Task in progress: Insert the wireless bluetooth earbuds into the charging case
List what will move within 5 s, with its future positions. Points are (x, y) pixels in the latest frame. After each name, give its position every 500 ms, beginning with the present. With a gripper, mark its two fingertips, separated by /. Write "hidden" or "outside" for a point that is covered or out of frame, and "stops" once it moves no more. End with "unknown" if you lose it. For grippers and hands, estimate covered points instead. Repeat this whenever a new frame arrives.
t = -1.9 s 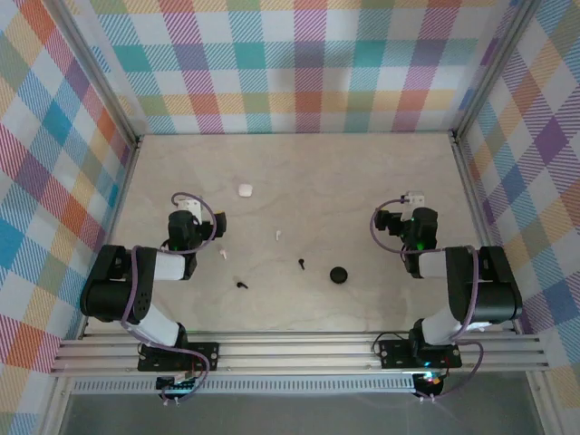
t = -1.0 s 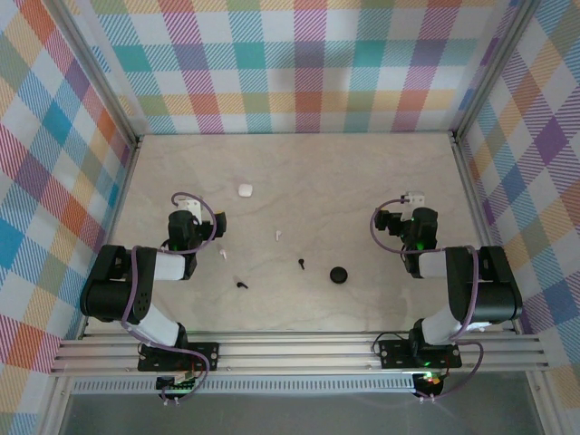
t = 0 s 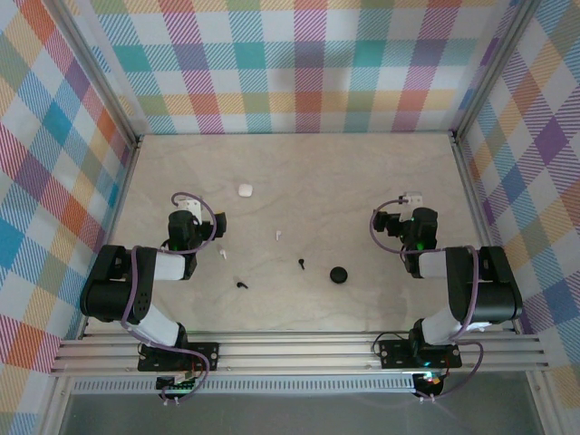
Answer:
round black charging case: (338, 275) (338, 275) (338, 275) (338, 275) (338, 276) (338, 277) (335, 275) (320, 258) (298, 232) (289, 217) (278, 206)
robot's left gripper: (188, 214)/(218, 213) (182, 199)/(215, 197) (230, 222)/(262, 225) (249, 261)/(278, 269) (251, 261)/(280, 268) (250, 258)/(279, 264) (243, 256)/(273, 260) (249, 248)/(275, 255) (274, 234)/(291, 239) (292, 222)/(298, 225) (285, 215)/(287, 216)
robot's right gripper: (380, 209)/(410, 208) (387, 181)/(415, 186) (334, 254)/(358, 243) (329, 272)/(350, 259) (326, 281)/(345, 268) (327, 281)/(344, 270) (329, 280)/(341, 274) (313, 256)/(326, 253) (288, 223)/(300, 225) (284, 214)/(295, 217) (288, 205)/(307, 212)

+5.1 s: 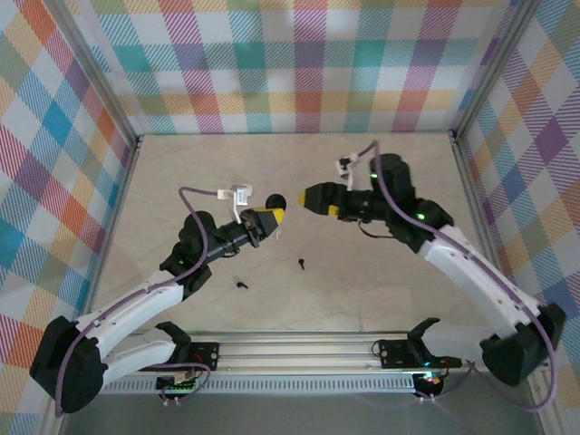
round black charging case: (275, 204) (277, 198) (274, 198) (274, 205) (276, 215) (278, 227) (280, 225) (278, 219) (278, 219) (278, 219) (273, 223)
robot's left gripper: (280, 211)/(282, 212) (282, 207)/(283, 208) (281, 208)/(282, 209) (264, 206)/(276, 218) (237, 226)/(256, 244) (271, 226)/(278, 235) (276, 222)/(278, 230) (278, 224)/(280, 231) (278, 225)/(279, 228) (277, 225)/(278, 229) (272, 231)/(273, 233)
robot's right gripper: (299, 200)/(315, 204) (288, 200)/(293, 198) (281, 202)/(281, 201) (280, 207)/(280, 205) (285, 206)/(287, 203) (285, 228)/(286, 225) (287, 225)/(288, 222) (286, 221)/(286, 218) stops

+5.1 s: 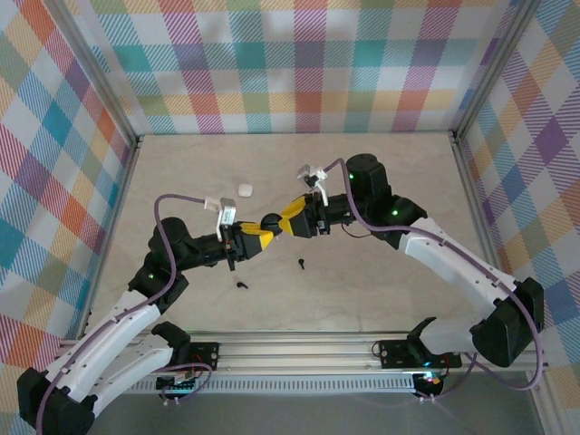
round black charging case: (272, 225) (273, 233) (260, 246) (253, 248) (252, 249) (249, 249) (246, 249) stops
robot's left gripper: (271, 232)/(272, 234) (270, 240)/(271, 243) (257, 253)/(259, 255) (249, 255)/(251, 257) (250, 258)/(252, 260) (247, 257)/(249, 258) (245, 257)/(248, 259) stops
robot's right gripper: (281, 222)/(283, 214) (279, 218)/(284, 210) (289, 219)/(299, 215) (301, 243)/(305, 243) (300, 254)/(304, 252) (298, 258)/(307, 255) (296, 262)/(306, 258) (296, 263)/(304, 260) (287, 268)/(296, 265) stops

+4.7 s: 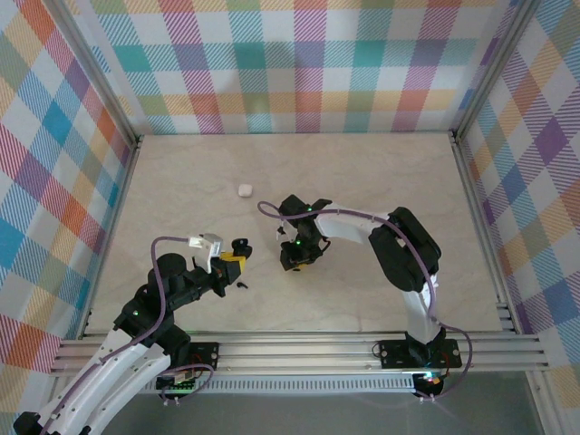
round black charging case: (242, 249) (242, 250) (248, 248) (255, 245) (259, 238) (258, 233) (256, 232) stops
black earbud: (295, 269) (295, 269) hidden hidden (272, 228) (261, 230) stops
robot's left gripper: (241, 257)/(243, 259) (241, 258)/(243, 259) (247, 259)/(249, 260) (252, 252)/(254, 255) (261, 247)/(263, 250) (257, 240)/(259, 243) (257, 239)/(258, 241) stops
robot's right gripper: (288, 268)/(296, 266) (291, 267)/(294, 267) (296, 251)/(298, 251) (286, 222)/(287, 222) (271, 223)/(271, 222) (264, 226)/(264, 225) (259, 226)/(260, 226) (259, 225)/(259, 225) (259, 222)/(259, 221) stops

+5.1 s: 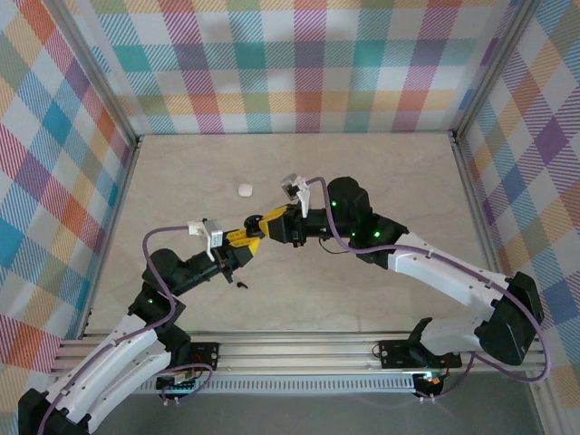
round black charging case: (256, 227) (256, 230) (254, 231) (252, 231) (251, 231) (250, 232) (250, 233) (249, 235) (245, 237) (233, 236) (216, 241)
black earbud: (257, 228) (257, 230) (255, 232) (253, 232) (252, 232) (252, 235) (251, 237) (251, 239) (247, 241) (235, 240) (218, 244)
robot's left gripper: (256, 235)/(258, 238) (257, 238)/(258, 240) (255, 239)/(257, 241) (254, 238)/(255, 241) (253, 238)/(254, 241) (251, 240)/(253, 243) (252, 242)/(254, 245) (251, 243)/(252, 246) (245, 246)/(247, 248) (234, 244)/(236, 246) (219, 250)/(222, 251)
robot's right gripper: (260, 225)/(263, 222) (260, 228)/(264, 223) (258, 229)/(263, 222) (257, 228)/(262, 221) (256, 229)/(262, 220) (263, 221)/(272, 211) (266, 225)/(273, 218) (265, 230)/(268, 227) (270, 238)/(273, 236) (275, 257)/(281, 255) (254, 267)/(260, 264)

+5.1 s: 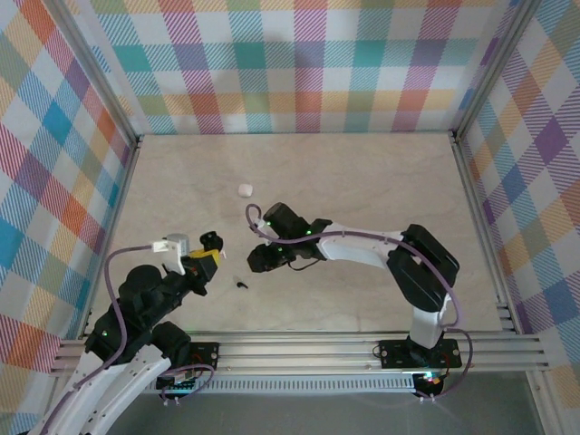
round black charging case: (212, 242) (188, 253) (189, 254) (189, 255) (203, 250) (220, 243) (238, 236) (246, 238) (247, 239) stops
black earbud: (214, 246) (191, 256) (192, 257) (192, 258) (206, 253) (223, 246) (240, 240) (248, 242) (248, 242) stops
black earbud: (242, 285) (242, 285) hidden hidden hidden hidden (310, 259) stops
robot's left gripper: (214, 251)/(216, 252) (192, 261)/(195, 261) (192, 261)/(194, 261) (192, 263)/(195, 263) (194, 263)/(197, 263) (217, 255)/(219, 256) (238, 242)/(241, 244) (247, 247)/(249, 249) stops
robot's right gripper: (250, 267)/(256, 265) (233, 281)/(239, 277) (232, 282)/(239, 275) (237, 290)/(243, 280) (243, 284)/(246, 280) (291, 265)/(295, 263) (305, 259)/(312, 257) (302, 256)/(315, 253) (305, 256)/(316, 251) (305, 257)/(314, 251) (303, 260)/(310, 255)

